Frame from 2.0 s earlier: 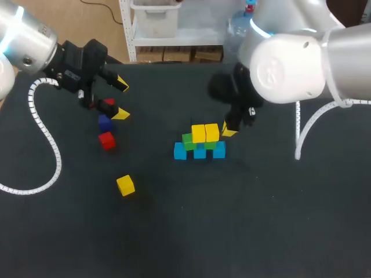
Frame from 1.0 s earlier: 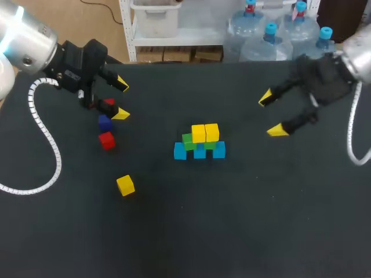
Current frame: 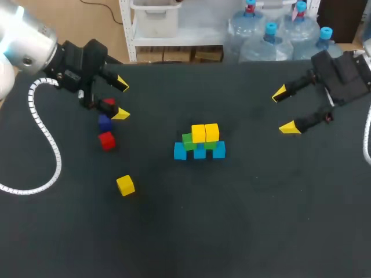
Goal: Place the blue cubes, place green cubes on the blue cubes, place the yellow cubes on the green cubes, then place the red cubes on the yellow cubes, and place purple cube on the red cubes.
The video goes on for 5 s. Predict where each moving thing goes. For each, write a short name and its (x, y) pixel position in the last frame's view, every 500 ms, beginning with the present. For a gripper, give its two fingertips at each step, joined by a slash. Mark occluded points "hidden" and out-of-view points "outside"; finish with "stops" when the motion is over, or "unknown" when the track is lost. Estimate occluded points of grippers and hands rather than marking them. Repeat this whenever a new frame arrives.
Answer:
robot's left gripper: (126, 89)/(126, 115) (119, 95)/(125, 121) (132, 147)/(148, 173) (122, 176)/(135, 199) (122, 170)/(132, 195) (120, 177)/(135, 204) (119, 175)/(133, 202) (114, 171)/(125, 199) (119, 172)/(130, 199) (120, 176)/(132, 203) (121, 177)/(132, 204)

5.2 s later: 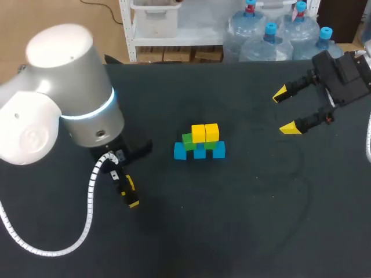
yellow cube: (126, 185) (127, 188) (130, 186) (142, 163) (154, 140) (165, 122) (172, 123) (178, 125) (182, 126) (184, 128) (185, 130)
robot's left gripper: (122, 177)/(133, 203) (123, 186)/(127, 196) (125, 185)/(128, 195) (132, 144)/(133, 154) (153, 111)/(152, 121) (167, 117)/(166, 126) (176, 122)/(176, 131) (180, 121)/(181, 129) (180, 122)/(181, 131) (184, 124)/(184, 133) (184, 126)/(185, 135)

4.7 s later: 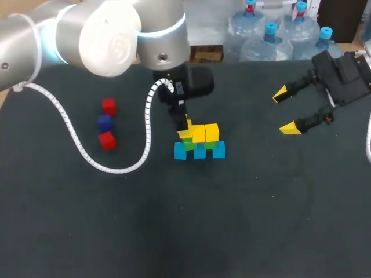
robot's left gripper: (184, 125)/(184, 133) (185, 127)/(185, 135) (185, 128)/(186, 137) (185, 129)/(186, 138) (185, 130)/(186, 138) (185, 130)/(185, 138) (185, 129)/(185, 138) (185, 119)/(186, 143) (159, 100)/(161, 124) (133, 102)/(137, 125) (112, 124)/(122, 144)

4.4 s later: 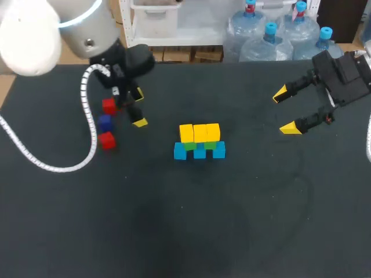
robot's left gripper: (140, 98)/(143, 123) (113, 121)/(122, 142) (114, 126)/(123, 146) (107, 135)/(116, 155) (107, 137)/(119, 156) (106, 129)/(117, 149) (106, 133)/(117, 152) (108, 125)/(118, 146) (103, 129)/(113, 149) (103, 130)/(112, 150) (107, 135)/(116, 155)

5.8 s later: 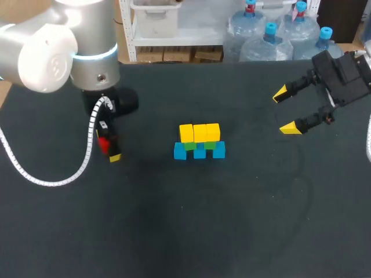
red cube: (107, 144) (108, 148) (128, 155) (158, 162) (173, 175) (192, 177) (201, 178) (205, 176) stops
robot's left gripper: (102, 138)/(113, 159) (104, 145)/(111, 159) (118, 141)/(121, 149) (155, 157)/(156, 165) (169, 170)/(171, 180) (190, 172)/(191, 182) (201, 173)/(201, 183) (204, 169)/(204, 188) (201, 158)/(200, 188) (176, 138)/(178, 168) (138, 116)/(142, 147)

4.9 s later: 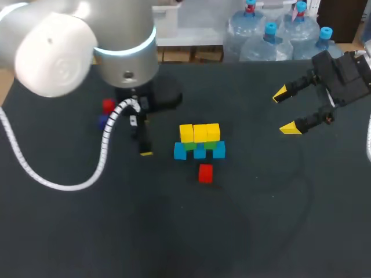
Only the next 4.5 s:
robot's left gripper: (143, 120)/(146, 152) (123, 101)/(126, 129) (116, 92)/(121, 115) (108, 104)/(113, 123) (108, 96)/(112, 115) (106, 98)/(110, 116) (108, 99)/(111, 116) (105, 95)/(108, 113) stops

